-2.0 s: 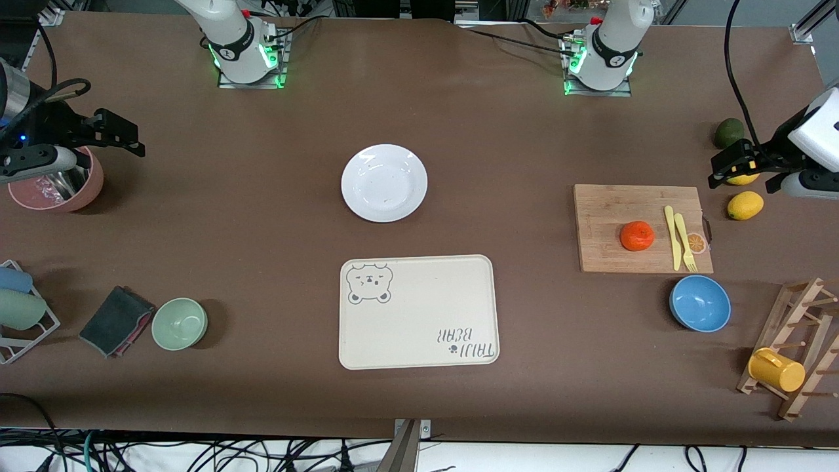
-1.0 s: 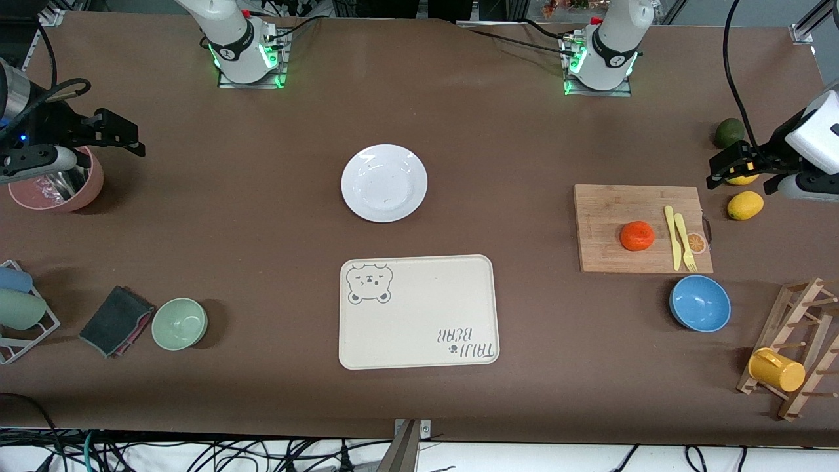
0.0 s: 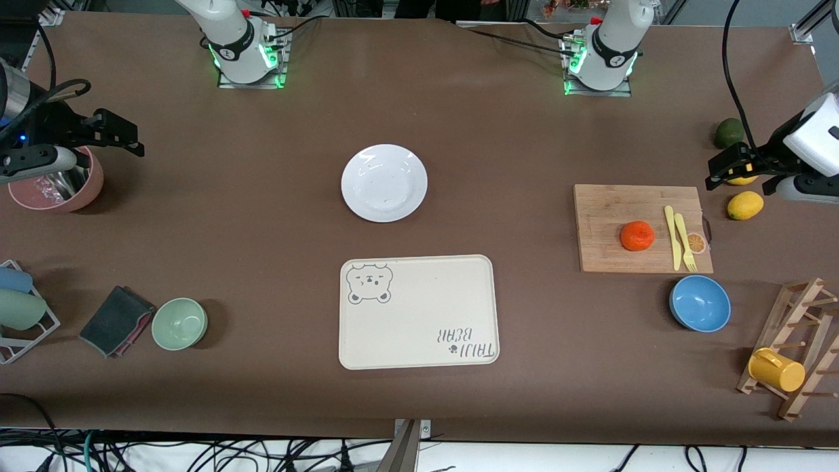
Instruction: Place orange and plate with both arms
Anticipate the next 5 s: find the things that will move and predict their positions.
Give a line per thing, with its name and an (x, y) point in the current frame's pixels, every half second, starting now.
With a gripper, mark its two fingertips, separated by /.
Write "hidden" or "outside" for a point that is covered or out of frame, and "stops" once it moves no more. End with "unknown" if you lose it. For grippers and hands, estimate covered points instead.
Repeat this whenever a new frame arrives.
orange: (637, 236) (637, 236) (637, 236) (637, 236) (637, 236) (637, 236) (637, 236) (605, 232) (568, 227) (487, 203) (427, 180)
robot's left gripper: (709, 185)/(762, 189) (709, 185)/(761, 189) (709, 185)/(761, 189) (708, 185)/(761, 189) (705, 189)/(756, 192) (671, 224)/(713, 226) (637, 246)/(674, 247) (617, 241)/(647, 241) (605, 245)/(630, 244) (474, 222)/(500, 214) (380, 180)/(401, 167)

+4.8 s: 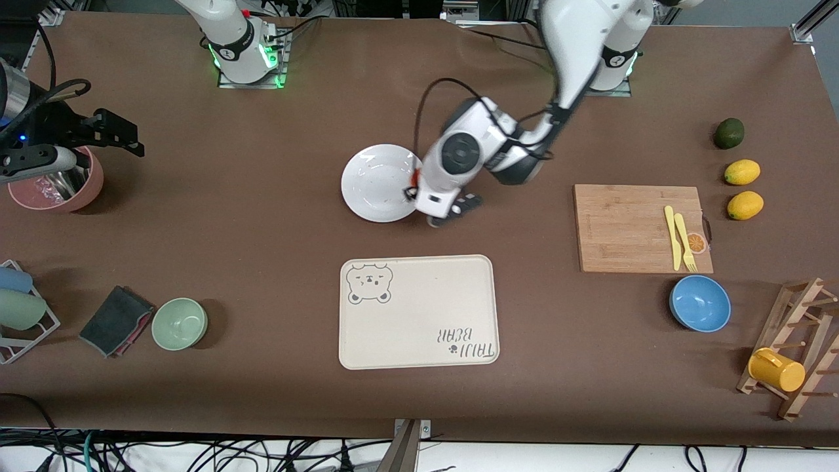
orange: (427, 180) hidden hidden (372, 170) stops
robot's left gripper: (417, 198)/(440, 187) (361, 165)/(380, 153) (363, 190)/(388, 172) (382, 210)/(407, 188) (463, 239)/(491, 215) (585, 273)/(617, 252) (657, 268)/(695, 262) (696, 254)/(738, 256) (714, 219)/(765, 224) (732, 188)/(784, 191) (725, 188)/(777, 192)
robot's right gripper: (90, 163)/(140, 152) (90, 163)/(140, 152) (90, 163)/(140, 152) (90, 163)/(140, 152) (90, 163)/(140, 152) (82, 164)/(132, 154) (88, 171)/(136, 162) (108, 186)/(154, 177) (150, 198)/(190, 183) (220, 221)/(251, 209) (298, 214)/(319, 202)

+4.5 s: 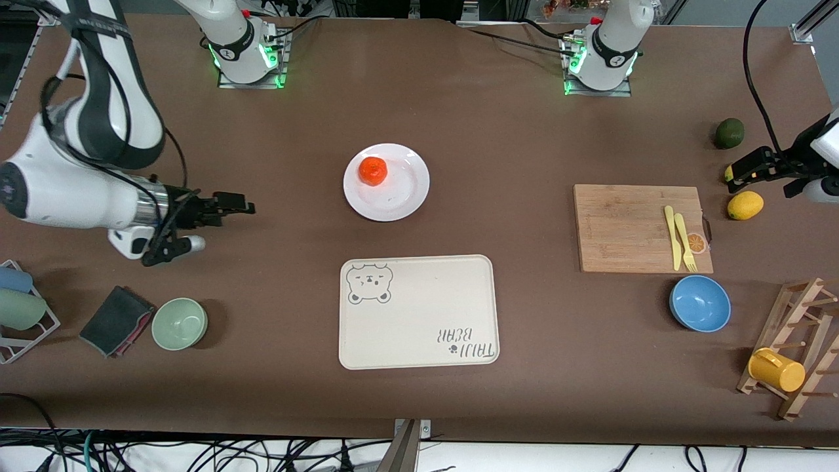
orange: (372, 170) (372, 170) (372, 170) (372, 170) (372, 170) (374, 170) (378, 171) (379, 176) (382, 185) (400, 220) (402, 278)
white plate: (387, 182) (387, 182) (387, 182) (387, 182) (387, 182) (388, 181) (390, 182) (391, 186) (393, 195) (401, 235) (400, 288)
robot's right gripper: (224, 222)/(254, 209) (300, 214)/(321, 202) (333, 214)/(351, 204) (347, 208)/(365, 199) (354, 200)/(368, 193) (360, 196)/(366, 192) (362, 195)/(365, 193) (363, 194)/(365, 193) (364, 203)/(365, 202) (368, 241)/(368, 241) (367, 294)/(368, 294)

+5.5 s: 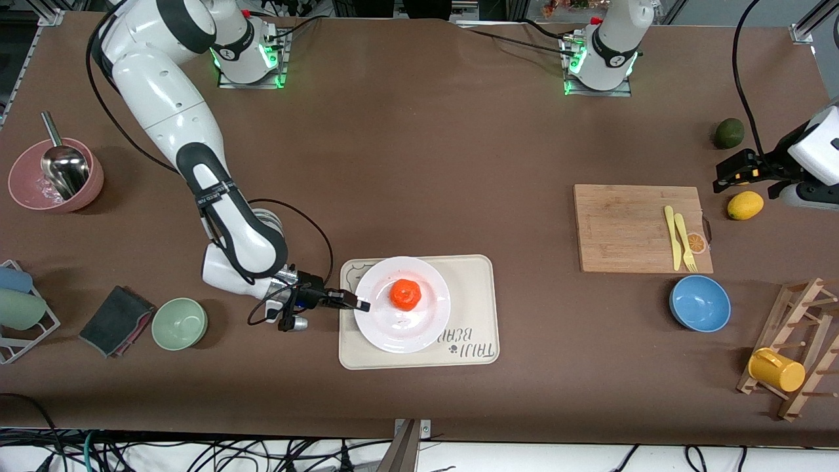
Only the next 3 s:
robot's right gripper: (371, 308)/(371, 308) (367, 309)/(372, 308) (337, 311)/(356, 301) (274, 278)/(296, 261) (172, 218)/(202, 199) (113, 169)/(159, 157) (94, 165)/(143, 155)

